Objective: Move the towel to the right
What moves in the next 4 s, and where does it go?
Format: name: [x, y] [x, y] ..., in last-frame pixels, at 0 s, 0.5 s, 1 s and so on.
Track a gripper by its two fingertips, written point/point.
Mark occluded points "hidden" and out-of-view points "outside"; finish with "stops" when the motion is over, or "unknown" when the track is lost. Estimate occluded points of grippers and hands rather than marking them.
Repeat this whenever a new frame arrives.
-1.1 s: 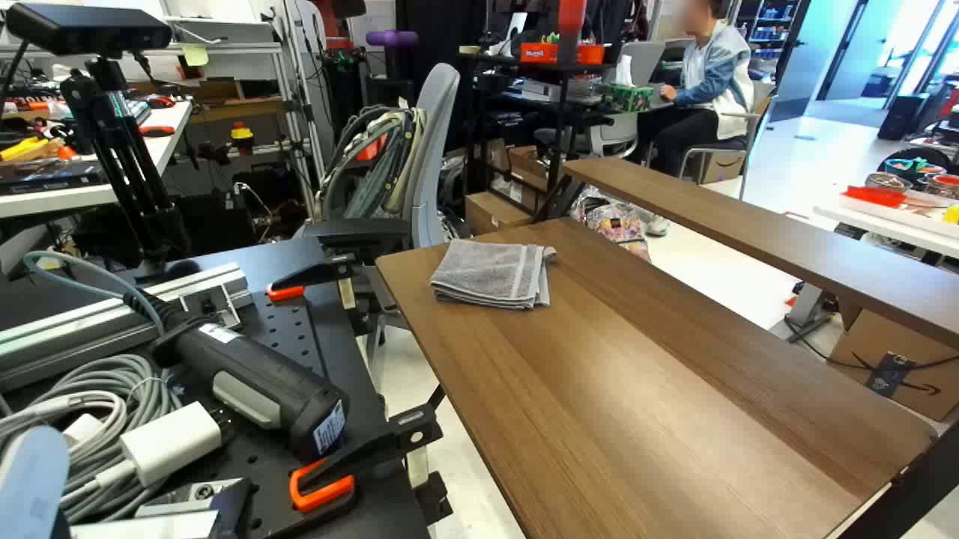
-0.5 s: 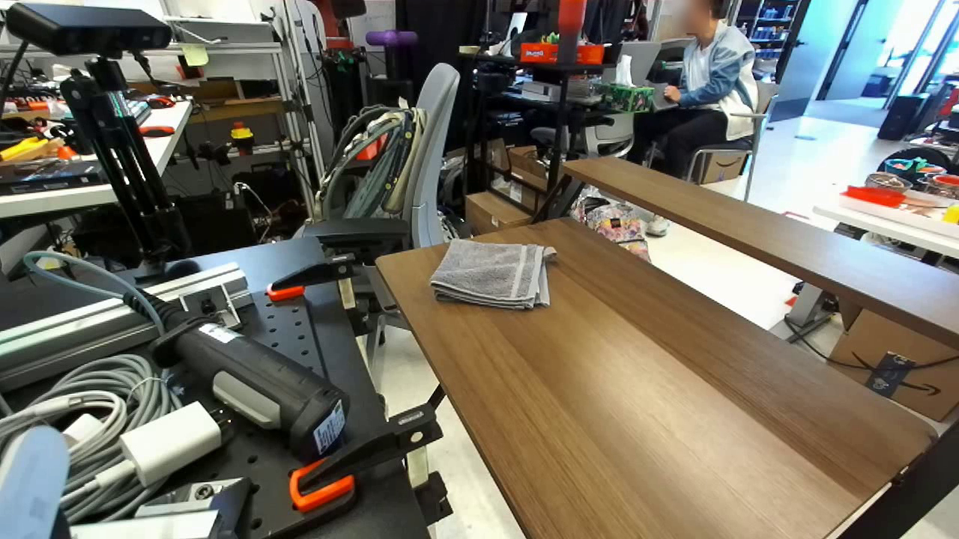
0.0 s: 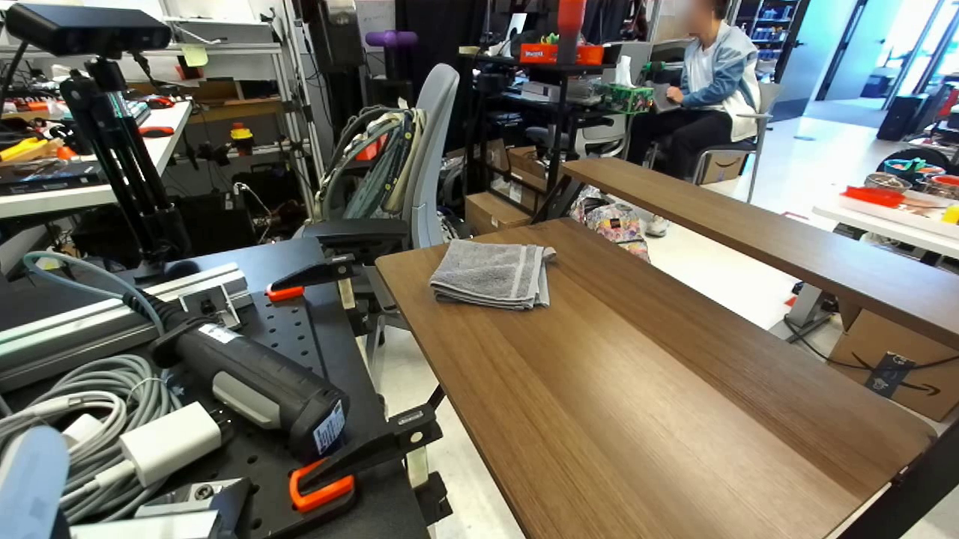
folded gray towel: [493, 275] [493, 275] [493, 275] [493, 275] [499, 278] [522, 289] [553, 306] [599, 339] [629, 358]
gripper: [353, 59]/[336, 68] [414, 147]/[385, 132] [461, 217]/[434, 193] [481, 248]/[457, 225] [500, 264]/[476, 242] [520, 278]/[495, 256] [564, 301]/[539, 276] [615, 342]/[595, 306] [653, 352]/[642, 308]

